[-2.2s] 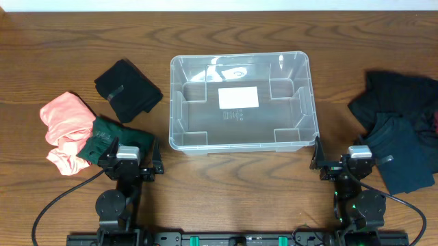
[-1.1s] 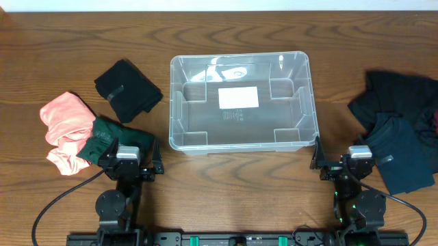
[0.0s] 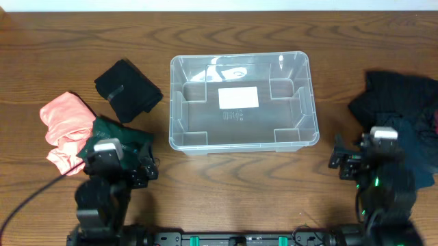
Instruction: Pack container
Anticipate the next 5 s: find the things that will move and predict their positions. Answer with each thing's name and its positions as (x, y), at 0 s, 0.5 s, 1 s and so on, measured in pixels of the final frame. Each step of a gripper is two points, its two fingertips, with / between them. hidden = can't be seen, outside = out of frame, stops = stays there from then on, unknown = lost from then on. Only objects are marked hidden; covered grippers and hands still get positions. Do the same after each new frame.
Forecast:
dark navy folded garment: (400, 153) (400, 153) (400, 153) (400, 153) (400, 153) (400, 153) (342, 60) (290, 87) (248, 109) (250, 109) (252, 109)
robot's left gripper: (69, 142)/(101, 120) (72, 133)/(105, 109) stops
robot's right gripper: (339, 135)/(383, 139) (346, 130)/(390, 130) (358, 159)/(397, 155) (366, 157)/(403, 156) (375, 159)/(392, 160) (383, 155)/(383, 155) (366, 70)/(366, 70) (270, 86)/(270, 86) (250, 108)/(275, 86) (352, 78)/(394, 73) (368, 127)/(404, 126)

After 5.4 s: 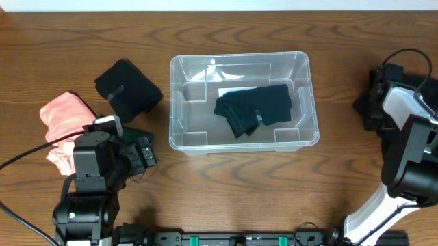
clear plastic bin: (243, 102) (243, 102) (243, 102) (248, 100) (256, 96) stops
dark navy folded garment: (254, 109) (254, 109) (254, 109) hidden hidden hidden hidden (268, 101) stops
large black garment: (402, 120) (323, 100) (244, 80) (226, 82) (248, 100) stops
red plaid garment: hidden hidden (433, 119) (433, 119) (433, 119) (433, 119) (433, 119) (433, 119) hidden (436, 85) (391, 64)
robot's right gripper: (382, 129)/(404, 131) (383, 108)/(384, 108) (283, 69)/(284, 68) (248, 107)/(250, 106) (277, 64)/(318, 49) (246, 80)/(254, 74) (224, 108)/(233, 101) (328, 52)/(369, 47) (394, 115)/(431, 121) (428, 129)/outside outside

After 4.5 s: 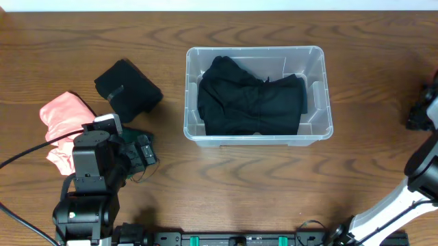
red plaid garment: (436, 85) (391, 64) (347, 42) (308, 43) (277, 79) (258, 102) stops
green folded garment: (115, 143) (115, 143) (115, 143) (115, 143) (115, 143) (115, 143) (115, 143) (118, 145) (124, 149) (140, 139) (161, 119)
robot's left gripper: (73, 132)/(105, 107) (73, 132)/(105, 107) (73, 131)/(105, 106) (73, 132)/(105, 107) (73, 132)/(105, 107) (73, 132)/(105, 107) (73, 132)/(105, 107) (73, 131)/(105, 107) (57, 145)/(79, 113) (76, 157)/(89, 129) (85, 124)/(86, 122)
robot's right gripper: (428, 129)/outside outside (410, 88)/(414, 88) (299, 75)/(302, 73) (271, 123)/(283, 117) (254, 92)/(267, 84) (266, 127)/(273, 123) (254, 114)/(275, 103) (299, 92)/(339, 85) (307, 91)/(347, 86) (315, 88)/(356, 86)

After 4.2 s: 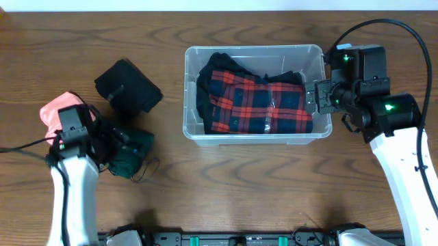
green folded garment: (127, 151) (148, 131) (170, 111) (205, 93) (277, 87) (286, 103) (290, 102) stops
small black folded garment: (128, 90) (129, 90) (130, 89) (131, 89) (131, 89) (131, 89) (131, 89) (132, 89) (133, 89) (139, 86) (145, 83)
robot's left gripper: (61, 156)/(75, 124) (84, 142)/(88, 133) (79, 101)/(81, 99) (172, 65)/(175, 64) (252, 48)/(255, 48) (252, 70)/(273, 71) (149, 46)/(185, 33) (62, 84)/(90, 55) (50, 90)/(76, 60) (67, 92)/(90, 69) (99, 79)/(100, 78)
robot's right gripper: (307, 91)/(347, 86) (307, 91)/(347, 86) (334, 87)/(376, 91) (344, 90)/(384, 98) (396, 97)/(432, 119) (393, 98)/(428, 120) (323, 83)/(341, 80) (284, 102)/(298, 96) (286, 101)/(305, 94) (305, 87)/(342, 76) (319, 87)/(356, 78)

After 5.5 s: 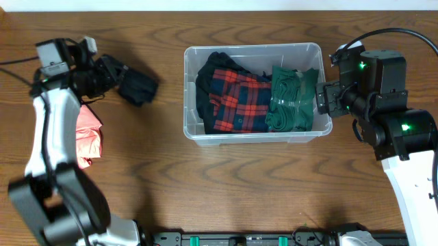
small black folded garment: (133, 83) (195, 82) (223, 90) (242, 101) stops
pink garment: (70, 133) (70, 133) (70, 133) (70, 133) (70, 133) (70, 133) (70, 133) (71, 133) (80, 113) (90, 90) (204, 77)
robot's left gripper: (82, 54)/(83, 54) (148, 38)/(149, 38) (226, 60)/(226, 60) (136, 48)/(169, 42) (74, 73)/(104, 53) (73, 76)/(104, 55) outside/(16, 88) (0, 160)/(12, 129) (41, 133)/(44, 128) (53, 83)/(55, 82) (165, 45)/(168, 44)
robot's right gripper: (319, 87)/(356, 79) (337, 85)/(376, 85) (347, 84)/(386, 87) (297, 79)/(321, 68) (232, 90)/(247, 77) (229, 90)/(246, 78) (278, 71)/(317, 55) (303, 79)/(343, 70) (303, 80)/(343, 71) (317, 79)/(359, 74) (317, 81)/(359, 76)

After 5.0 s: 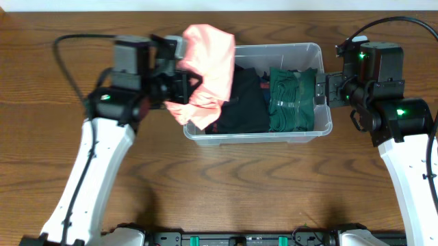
pink garment: (204, 77) (215, 88) (213, 90) stops
robot's left gripper: (165, 45)/(168, 44) (184, 60)/(195, 56) (112, 46)/(147, 28) (38, 86)/(67, 54) (40, 88)/(69, 57) (38, 88)/(69, 58) (30, 108)/(65, 78) (34, 168)/(69, 137) (44, 181)/(80, 150) stops
robot's right gripper: (317, 81)/(359, 76) (317, 82)/(359, 78) (302, 78)/(335, 68) (219, 82)/(225, 75) (205, 111)/(214, 101) (276, 61)/(315, 47) (316, 87)/(357, 87) (327, 157)/(368, 162) (327, 173)/(366, 178) (334, 174)/(375, 178) (321, 134)/(363, 132)

